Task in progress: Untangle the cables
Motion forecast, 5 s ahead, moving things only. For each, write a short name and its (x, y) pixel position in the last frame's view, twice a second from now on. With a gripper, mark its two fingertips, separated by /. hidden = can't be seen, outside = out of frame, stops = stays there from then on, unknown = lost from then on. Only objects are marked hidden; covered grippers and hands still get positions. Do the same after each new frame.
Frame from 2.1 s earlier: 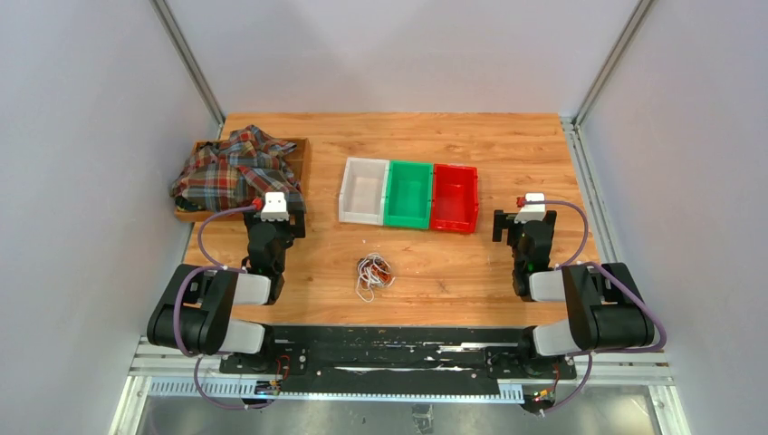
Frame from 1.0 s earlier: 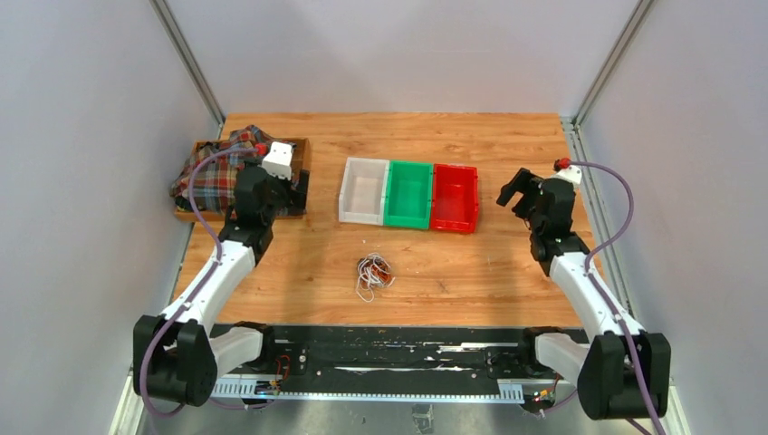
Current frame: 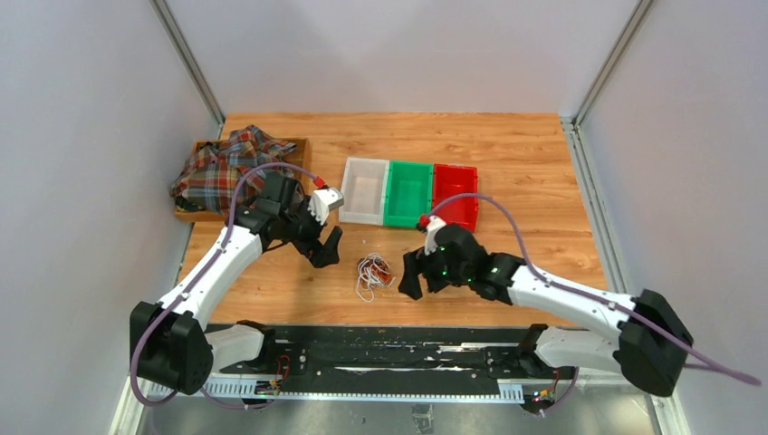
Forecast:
orange, black and white cable tangle: (376, 274) (376, 274) (377, 270) (379, 267) (380, 267) (380, 267) (361, 256) (359, 260) (359, 266) (365, 267) (364, 270)
shorter white cable: (373, 273) (373, 273) (372, 269) (373, 267) (374, 267) (375, 267) (358, 257) (356, 259) (354, 263) (362, 264) (362, 261)
longer white cable: (373, 276) (373, 276) (373, 272) (374, 269) (376, 269) (377, 269) (366, 260) (363, 261) (360, 266) (368, 271) (367, 273)
robot's left gripper: (320, 238)/(339, 260) (319, 242)/(337, 264) (321, 238)/(339, 261) (340, 248)/(353, 270) (355, 252)/(362, 273) (362, 262)/(365, 270) (345, 247)/(345, 247) (347, 254)/(347, 254) (356, 253)/(356, 253) (361, 253)/(361, 253) (365, 243)/(365, 243)
robot's right gripper: (400, 286)/(423, 274) (374, 279)/(390, 266) (377, 269)/(378, 268) (389, 270)/(389, 270) (395, 270)/(396, 270) (398, 269)/(399, 269) (406, 267)/(407, 267) (393, 261)/(403, 254) (364, 258)/(374, 247) (356, 255)/(372, 241) (360, 251)/(377, 241)

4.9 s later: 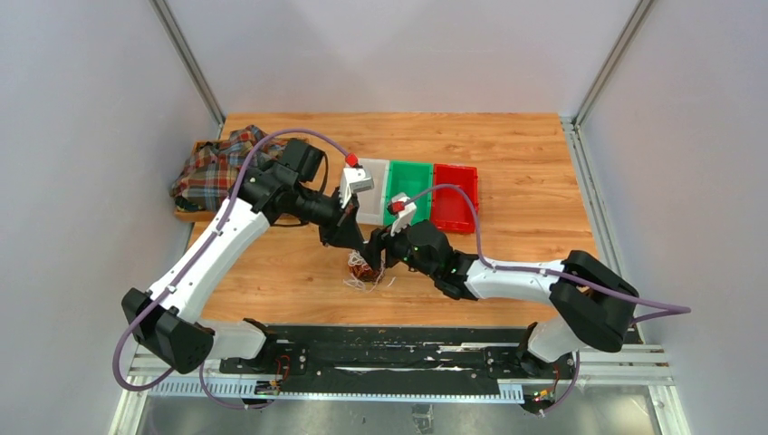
shorter white cable: (361, 263) (363, 255) (361, 237) (341, 181) (355, 209) (358, 222) (366, 226) (447, 190) (466, 185) (470, 191) (466, 202)
robot's left gripper: (365, 248)/(365, 248) (363, 218)/(363, 218) (349, 191)/(349, 191) (319, 132)/(319, 132) (334, 153)/(334, 153) (352, 189)/(352, 189) (351, 195)/(351, 195) (329, 189)/(350, 223) (323, 205)/(344, 236) stops
robot's right gripper: (357, 249)/(374, 238) (366, 258)/(381, 249) (369, 258)/(383, 251) (389, 277)/(407, 269) (391, 253)/(416, 234) (361, 222)/(381, 188) (341, 214)/(345, 205) (425, 157)/(425, 157) (467, 157)/(467, 157) (456, 165)/(457, 165) (457, 179)/(458, 179)

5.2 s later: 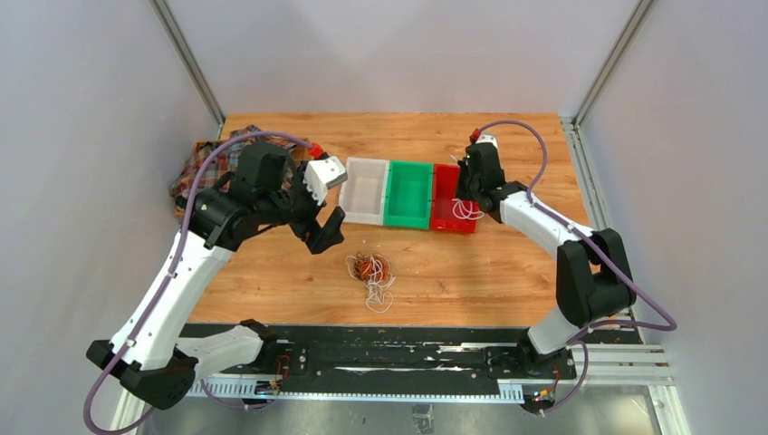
shorter white cable: (464, 205) (461, 190) (451, 195) (438, 193) (440, 195) stops
robot's left gripper: (323, 207)/(344, 238) (324, 207)/(344, 238) (320, 207)/(341, 240) (319, 210)/(339, 243) (320, 211)/(339, 244) (319, 211)/(339, 244) (319, 211)/(339, 244) (319, 216)/(338, 249) (321, 223)/(339, 254) (338, 231)/(353, 256) (348, 246)/(357, 261)
robot's right gripper: (459, 187)/(460, 187) (455, 148)/(456, 148) (449, 174)/(451, 174) (451, 176)/(468, 177) (420, 171)/(443, 167) (421, 177)/(433, 169) (432, 166)/(432, 166) (454, 180)/(456, 180) (448, 193)/(450, 193) (433, 205)/(454, 201) (425, 221)/(445, 218)

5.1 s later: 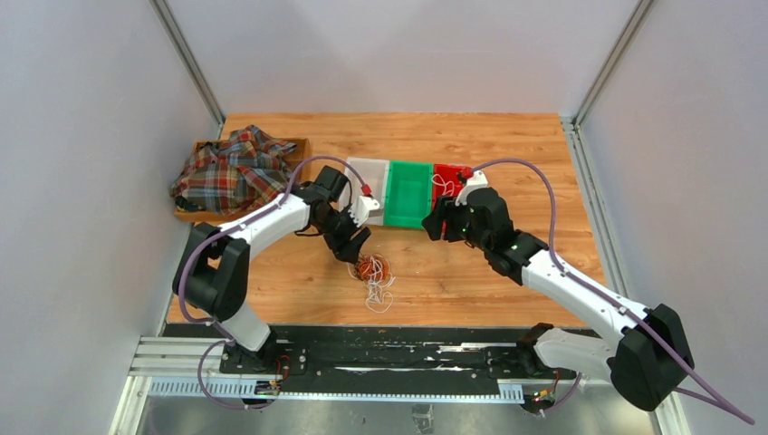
longer white cable: (376, 282) (371, 280) (371, 279) (373, 273) (365, 252) (341, 217) (321, 202) (329, 215) (337, 229) (348, 245) (356, 257)
robot's left gripper: (349, 248)/(357, 262) (346, 241)/(346, 241) (351, 227)/(351, 227) (354, 194)/(354, 194) (345, 150)/(345, 150) (291, 72)/(291, 72) (223, 33)/(223, 33) (297, 139)/(297, 139) (281, 128)/(281, 128) (293, 169)/(293, 169) (315, 222)/(331, 245)
robot's right gripper: (424, 221)/(443, 219) (389, 239)/(410, 231) (357, 253)/(376, 237) (330, 244)/(343, 225) (340, 259)/(347, 251) (353, 268)/(360, 261) (360, 264)/(363, 261) (351, 250)/(358, 241) (338, 263)/(347, 252) (336, 253)/(336, 253) (335, 232)/(336, 231)

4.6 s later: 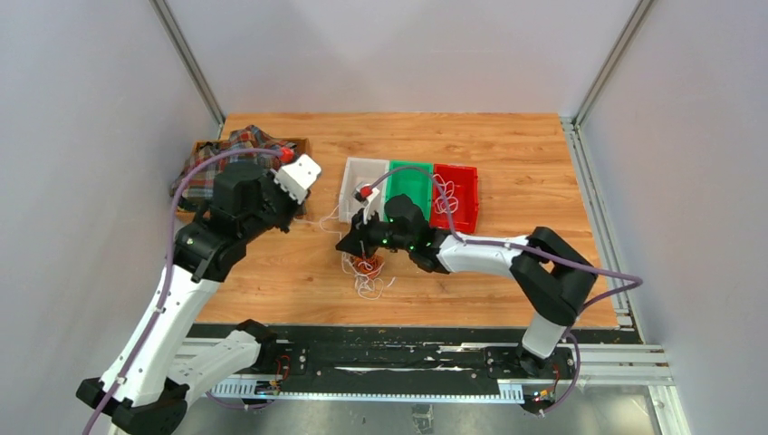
orange, black and white cable tangle: (367, 267) (364, 262) (350, 272) (343, 277) (345, 276) (348, 273) (356, 269) (359, 274) (364, 275) stops
longer white cable: (352, 250) (358, 259) (347, 263) (342, 259) (341, 246) (336, 227) (325, 191) (297, 159) (237, 120) (227, 156) (312, 190)
robot's left gripper: (297, 194)/(303, 199) (321, 227)/(338, 256) (331, 229)/(344, 249) (343, 237)/(343, 237) (339, 202)/(339, 202) (336, 187)/(336, 187) (320, 132)/(320, 132) (276, 74)/(276, 74) (176, 15)/(176, 15) (235, 61)/(235, 61) (314, 142)/(314, 142)
robot's right gripper: (336, 246)/(337, 246) (334, 232)/(335, 231) (332, 223)/(332, 223) (340, 227)/(341, 225) (356, 245)/(363, 229) (322, 235)/(330, 220) (335, 261)/(343, 251) (352, 269)/(363, 258) (355, 270)/(367, 259) (341, 249)/(361, 228) (331, 216)/(350, 184)

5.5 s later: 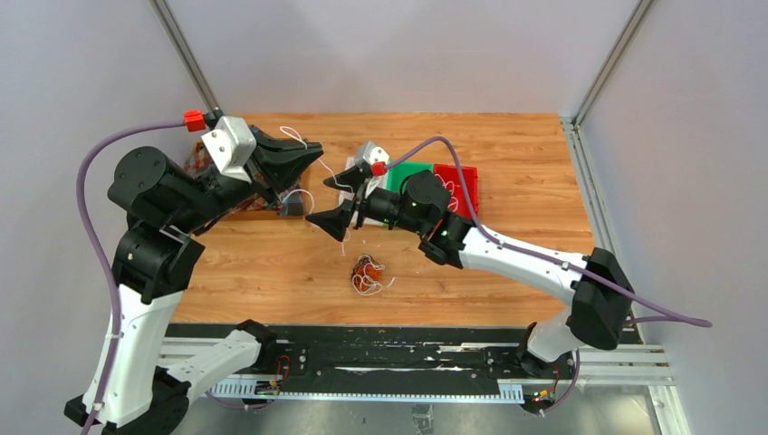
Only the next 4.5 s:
longer white cable: (316, 187) (313, 202) (369, 205) (412, 197) (449, 191) (455, 203) (464, 236) (464, 236) (459, 230) (451, 222)
robot's left gripper: (324, 146)/(324, 146) (326, 147)/(326, 147) (288, 127)/(326, 159) (292, 147)/(327, 178) (293, 152)/(326, 185) (297, 153)/(329, 187) (297, 153)/(328, 188) (297, 158)/(327, 192) stops
robot's right gripper: (306, 216)/(322, 184) (289, 200)/(293, 191) (350, 188)/(350, 188) (443, 172)/(444, 171) (459, 169)/(474, 167) (460, 175)/(482, 174) (453, 173)/(469, 175) (462, 217)/(488, 220) (468, 262)/(469, 262) (453, 187)/(453, 187)

